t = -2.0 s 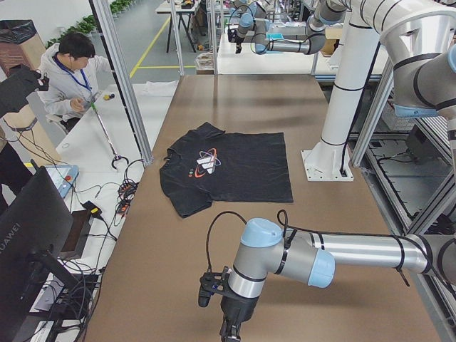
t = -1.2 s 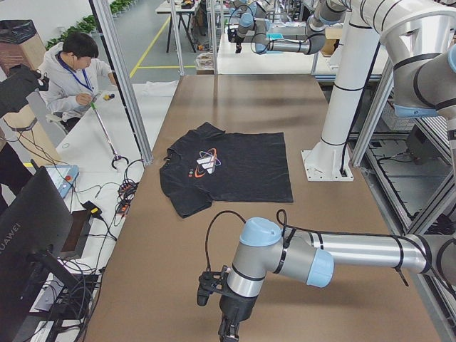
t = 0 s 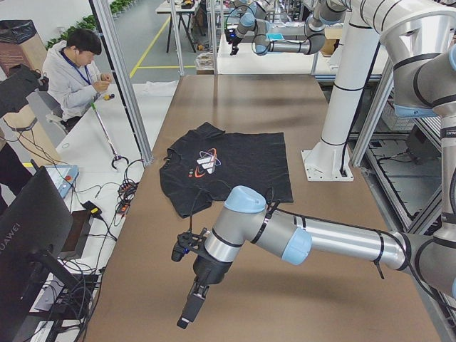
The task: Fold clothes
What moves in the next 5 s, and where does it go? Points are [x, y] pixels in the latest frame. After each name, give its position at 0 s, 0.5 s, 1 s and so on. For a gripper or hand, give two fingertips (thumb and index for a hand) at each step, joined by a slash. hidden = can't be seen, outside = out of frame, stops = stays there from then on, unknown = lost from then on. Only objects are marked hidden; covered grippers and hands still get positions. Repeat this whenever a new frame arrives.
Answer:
left gripper: [181, 328]/[184, 323] [170, 293]/[173, 291] [165, 268]/[168, 266] [161, 245]/[163, 242] [165, 230]/[167, 227] [174, 221]/[175, 217] [176, 217]/[177, 214] [178, 210]/[178, 209] [179, 196]/[180, 195] [191, 175]/[191, 173] [197, 168]/[197, 167]
right gripper: [231, 55]/[235, 54] [228, 60]/[232, 59] [223, 75]/[227, 74] [217, 93]/[222, 91] [216, 101]/[220, 98] [217, 104]/[221, 101] [216, 105]/[221, 102] stops
hand on the left: [108, 83]/[110, 85] [106, 80]/[110, 82] [106, 80]/[110, 82] [107, 80]/[110, 82] [102, 74]/[105, 75] [94, 64]/[98, 63] [93, 65]/[97, 64] [94, 73]/[97, 72] [100, 95]/[102, 99] [101, 99]/[103, 103] [101, 99]/[103, 103]
hand on the right: [108, 78]/[111, 81] [108, 78]/[111, 81] [107, 78]/[111, 80] [107, 78]/[111, 79] [108, 77]/[111, 79] [109, 76]/[112, 78] [109, 75]/[112, 76] [110, 75]/[112, 74] [109, 73]/[111, 70] [106, 69]/[106, 64] [107, 70]/[108, 66]

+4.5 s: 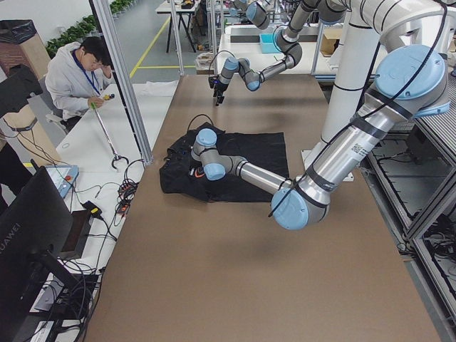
left gripper: [190, 175]/[191, 174] [196, 169]/[197, 167] [202, 162]/[203, 160] [207, 157]/[207, 156] [209, 157]/[209, 156] [209, 157]/[210, 156] [209, 157]/[210, 156] [209, 157]/[210, 156] [209, 157]/[210, 156] [209, 158]/[209, 157] [206, 161]/[207, 159]
right gripper: [216, 106]/[221, 103] [216, 108]/[220, 105] [215, 109]/[220, 106] [214, 112]/[218, 109] [209, 118]/[212, 115] [206, 122]/[209, 119] [204, 125]/[207, 123] [204, 125]/[206, 124] [204, 126]/[206, 125] [203, 127]/[204, 127] [201, 131]/[202, 130]
hand on the left: [101, 99]/[103, 103] [101, 99]/[103, 103] [101, 99]/[103, 103] [101, 99]/[103, 103] [101, 99]/[103, 103] [104, 90]/[106, 92] [107, 79]/[110, 80] [107, 79]/[109, 81] [106, 80]/[109, 82] [105, 83]/[108, 85] [103, 90]/[105, 93]
hand on the right: [106, 68]/[106, 63] [107, 70]/[108, 66] [108, 72]/[110, 69] [109, 74]/[112, 72] [109, 76]/[112, 76] [108, 77]/[111, 78] [107, 76]/[110, 78] [107, 77]/[109, 78] [106, 77]/[109, 79] [107, 77]/[109, 78] [108, 75]/[111, 75]

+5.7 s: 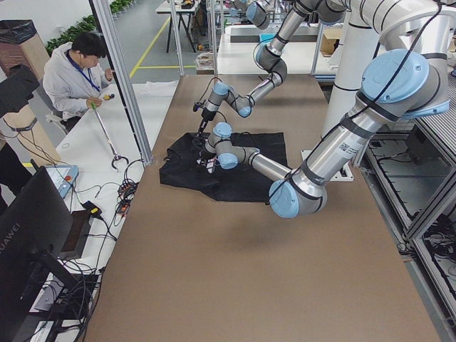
left gripper: [203, 165]/[204, 162] [203, 168]/[205, 165] [213, 171]/[214, 168] [222, 174]/[223, 171] [252, 184]/[253, 180] [277, 195]/[278, 191] [293, 206]/[294, 203] [293, 206]/[294, 203] [293, 204]/[294, 202] stops
right gripper: [198, 135]/[199, 135] [202, 139]/[203, 139] [212, 140]/[214, 139] [222, 140]/[225, 140] [247, 135]/[249, 134] [266, 131]/[268, 130] [275, 128]/[277, 128] stops
hand on the left: [99, 100]/[101, 103] [104, 81]/[107, 83] stops

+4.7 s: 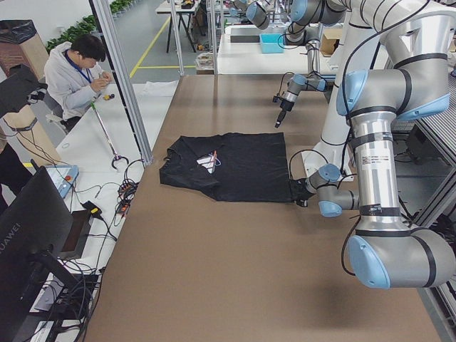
black printed T-shirt: [228, 166] [228, 166] [228, 166] [228, 166] [228, 166] [228, 166] [228, 166] [227, 165] [226, 164] [220, 163] [219, 163]
left gripper: [293, 202]/[294, 201] [293, 202]/[293, 201] [292, 202]/[293, 200] [292, 201]/[293, 200] [292, 201]/[293, 200] [292, 201]/[293, 199] [292, 201]/[293, 199] [289, 195]/[289, 193] [282, 182]/[282, 181] [269, 165]/[270, 164] [262, 151]/[263, 151]
right gripper: [275, 128]/[277, 128] [276, 128]/[278, 128] [277, 129]/[280, 129] [279, 130]/[281, 130] [282, 133]/[283, 133] [283, 134]/[284, 134] [282, 134]/[284, 134] [279, 130]/[281, 130] [274, 123]/[275, 123] [266, 113]/[267, 113] [264, 106]/[265, 106]
hand on the left: [104, 79]/[108, 81] [104, 81]/[107, 82] [103, 83]/[106, 84] [103, 87]/[106, 89] [102, 94]/[105, 97] [102, 98]/[104, 101] stops
hand on the right: [106, 76]/[109, 78] [107, 75]/[110, 77] [107, 74]/[111, 75] [106, 72]/[109, 71] [104, 69]/[105, 65] stops

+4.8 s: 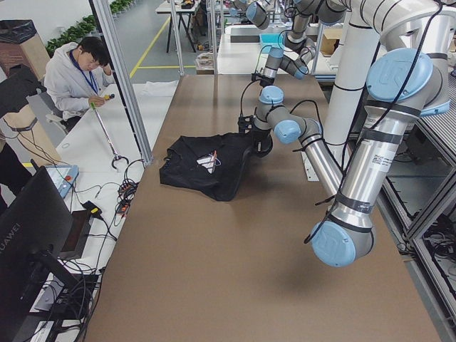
black printed T-shirt: [214, 162] [228, 164] [242, 165] [254, 166] [247, 167] [242, 168] [239, 168] [237, 169] [236, 171] stops
left gripper: [257, 151]/[259, 150] [269, 152]/[271, 151] [281, 153]/[283, 152] [289, 154]/[290, 154] [258, 158]/[260, 157] [233, 165]/[234, 165] [214, 179]/[216, 178] [211, 181]/[212, 180] [207, 184]/[209, 181] [206, 188]/[207, 184] [221, 207]/[223, 204]
right gripper: [260, 105]/[261, 105] [271, 106]/[272, 106] [282, 106]/[283, 106] [289, 107]/[290, 107] [267, 113]/[268, 113] [249, 117]/[251, 117] [239, 119]/[240, 119] [236, 120]/[238, 119] [233, 121]/[236, 119] stops

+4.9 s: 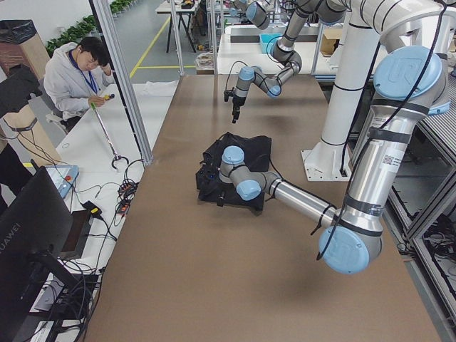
black printed T-shirt: [234, 172] [234, 172] [234, 172] [234, 172] [234, 172] [230, 172] [223, 172] [214, 170] [211, 170] stops
left gripper: [219, 207]/[221, 204] [233, 208]/[235, 205] [247, 209]/[248, 206] [256, 210]/[257, 207] [256, 209]/[257, 207] [238, 208]/[239, 207] [212, 207]/[214, 206] [177, 192]/[179, 190] [165, 184]/[166, 183] [157, 180]/[159, 178] [160, 182]/[162, 180]
right gripper: [233, 123]/[237, 120] [234, 124]/[237, 120] [235, 124]/[238, 120] [235, 125]/[239, 121] [235, 125]/[239, 121] [235, 125]/[239, 121] [235, 125]/[239, 121] [235, 125]/[239, 122] [235, 126]/[239, 122] [235, 128]/[238, 125] [233, 135]/[237, 133]
hand on the left: [102, 98]/[104, 101] [102, 98]/[104, 101] [102, 98]/[104, 101] [102, 98]/[104, 101] [102, 98]/[104, 101] [102, 98]/[104, 101] [102, 98]/[104, 101] [102, 98]/[104, 101] [102, 98]/[104, 101] [102, 95]/[104, 98] [103, 88]/[105, 90]

